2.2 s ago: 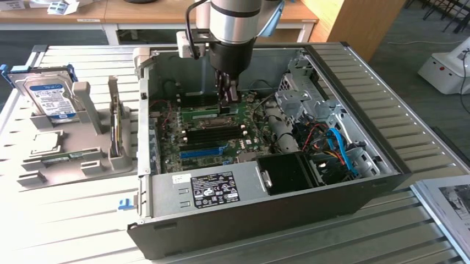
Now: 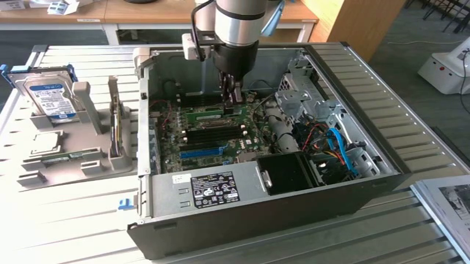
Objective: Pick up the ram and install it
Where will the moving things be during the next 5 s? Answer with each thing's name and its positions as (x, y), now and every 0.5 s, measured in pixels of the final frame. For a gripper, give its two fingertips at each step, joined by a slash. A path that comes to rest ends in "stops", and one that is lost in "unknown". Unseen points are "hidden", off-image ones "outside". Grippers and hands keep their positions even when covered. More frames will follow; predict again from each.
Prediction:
green RAM stick: (214, 115) (214, 115) (214, 116) (214, 117) (214, 119) (214, 121) (215, 123) stops
black robot gripper: (228, 114)/(228, 111) (228, 114)/(228, 112) (228, 114)/(228, 112) (228, 116)/(228, 114) (228, 118)/(228, 116) (227, 120)/(227, 118) (227, 122)/(227, 120) stops

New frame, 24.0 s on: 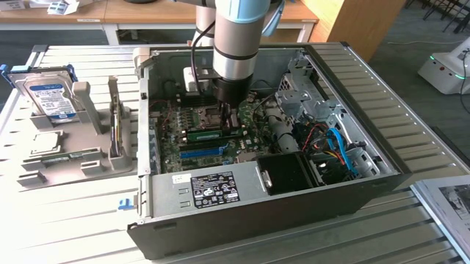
black robot gripper: (226, 135)/(225, 130) (227, 134)/(226, 129) (227, 132)/(226, 127) (227, 130)/(227, 125) (228, 128)/(227, 122) (228, 125)/(227, 120) (228, 123)/(228, 118) (229, 120)/(228, 115) (230, 118)/(229, 112) (230, 115)/(229, 110) (230, 112)/(230, 107)

